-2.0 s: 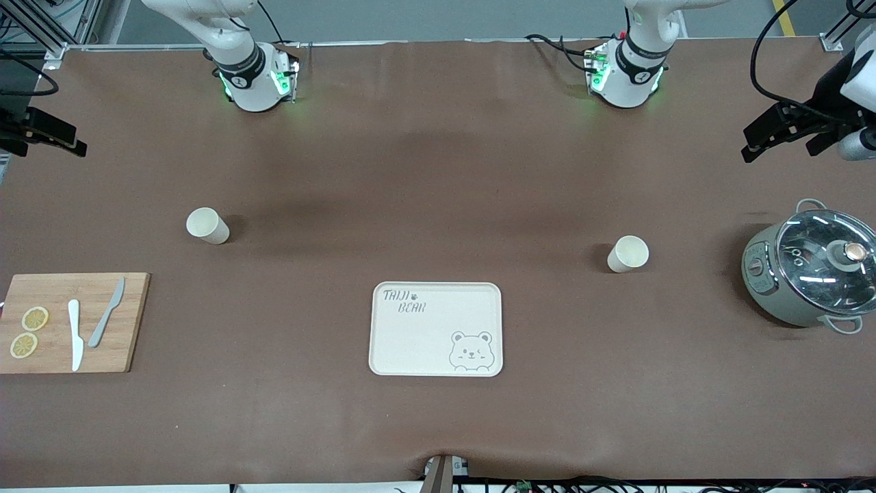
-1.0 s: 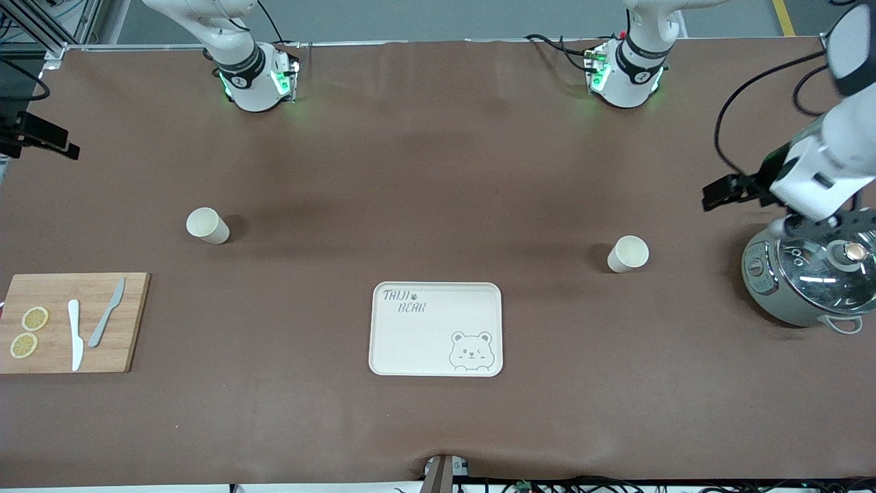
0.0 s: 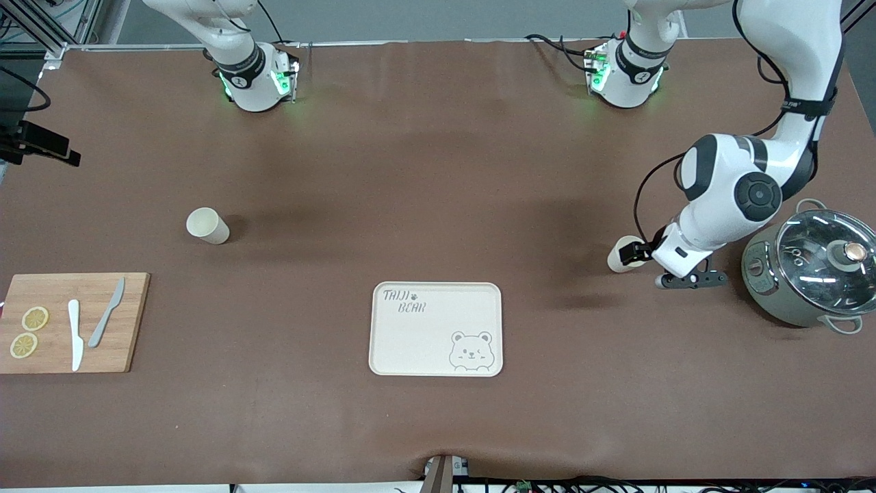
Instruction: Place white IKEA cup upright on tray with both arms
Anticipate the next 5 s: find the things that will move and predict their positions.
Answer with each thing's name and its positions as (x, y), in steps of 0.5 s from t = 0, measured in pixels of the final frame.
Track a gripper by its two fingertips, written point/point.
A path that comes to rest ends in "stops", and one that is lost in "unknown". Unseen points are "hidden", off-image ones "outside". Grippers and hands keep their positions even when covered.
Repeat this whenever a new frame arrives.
white cup: (628, 253) (628, 253) (628, 253) (628, 253) (630, 255) (626, 268) (597, 282) (538, 314) (491, 322) (471, 319) (474, 318)
robot's left gripper: (625, 262)/(663, 260) (622, 261)/(659, 259) (635, 256)/(670, 253) (637, 253)/(660, 251) (643, 254)/(645, 254) (641, 267)/(642, 267) (613, 282)/(615, 282) (554, 312)/(555, 312) (503, 319)/(504, 319) (483, 317)/(484, 317) (488, 315)/(489, 315)
robot's right gripper: (24, 159)/(78, 161) (44, 177)/(93, 179) (52, 183)/(99, 186) (65, 193)/(109, 196) (93, 210)/(134, 212) (106, 221)/(145, 222) (135, 226)/(170, 228) (151, 226)/(185, 227) (170, 229)/(198, 229) (192, 230)/(194, 230) (193, 230)/(194, 230)

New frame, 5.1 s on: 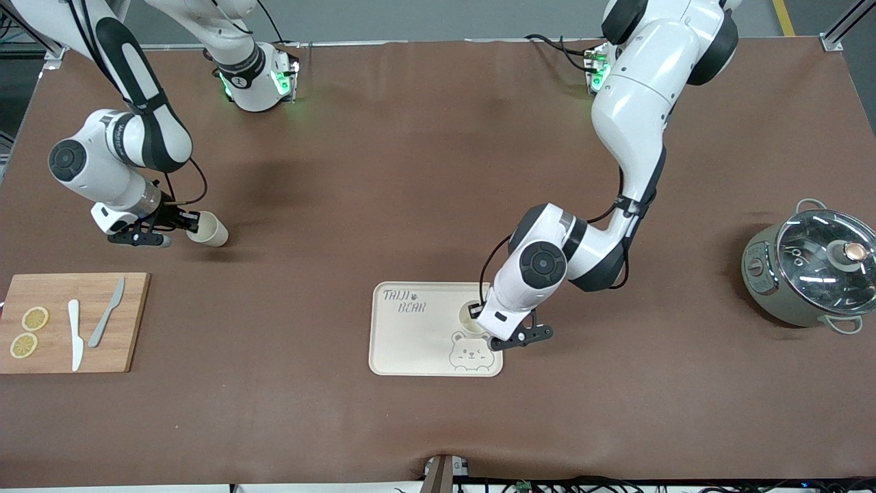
white cup: (207, 229) (200, 224) (203, 225) (259, 237) (318, 258) (361, 282) (394, 296) stops
robot's left gripper: (488, 315)/(489, 315) (476, 322)/(501, 316) (474, 317)/(513, 308) (509, 274)/(557, 265) (614, 224)/(670, 217) (673, 196)/(730, 185) (715, 194)/(773, 186) (737, 188)/(797, 183) (747, 172)/(809, 170) (741, 178)/(801, 176) (735, 178)/(796, 177)
robot's right gripper: (193, 229)/(194, 229) (185, 223)/(186, 223) (185, 224)/(186, 224) (246, 233)/(248, 233) (310, 252)/(311, 253) (353, 277)/(355, 278) (385, 288)/(386, 289) (384, 293)/(385, 294) (377, 290)/(389, 300) (368, 283)/(395, 305) (357, 267)/(387, 292)

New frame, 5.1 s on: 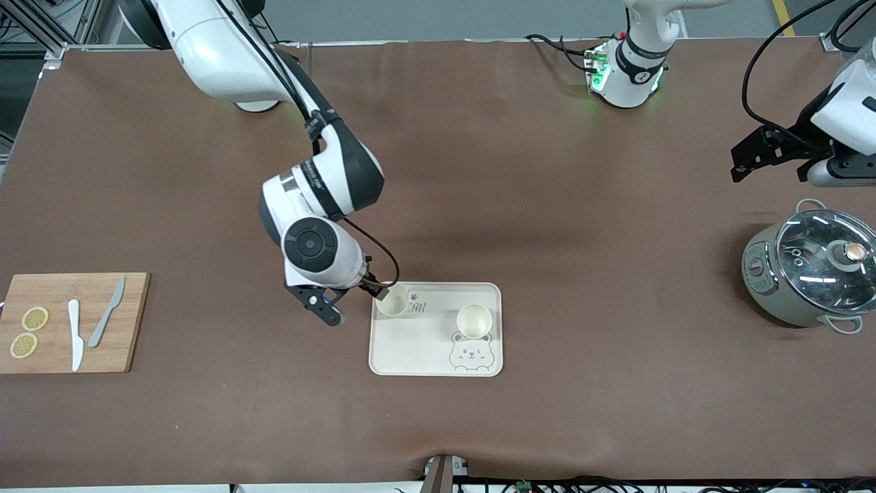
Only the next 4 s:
robot's left gripper: (735, 178)/(796, 177) (737, 178)/(797, 177) (736, 178)/(797, 177) (736, 179)/(797, 177) (739, 176)/(799, 175) (741, 175)/(802, 174) (747, 174)/(808, 171) (750, 172)/(812, 170) (754, 171)/(816, 169)
robot's right gripper: (346, 262)/(378, 287) (280, 251)/(315, 281) (193, 223)/(238, 243) (97, 203)/(146, 216) (42, 166)/(95, 172) (31, 152)/(85, 157) (22, 157)/(79, 162) (28, 154)/(85, 159) (28, 153)/(85, 158)

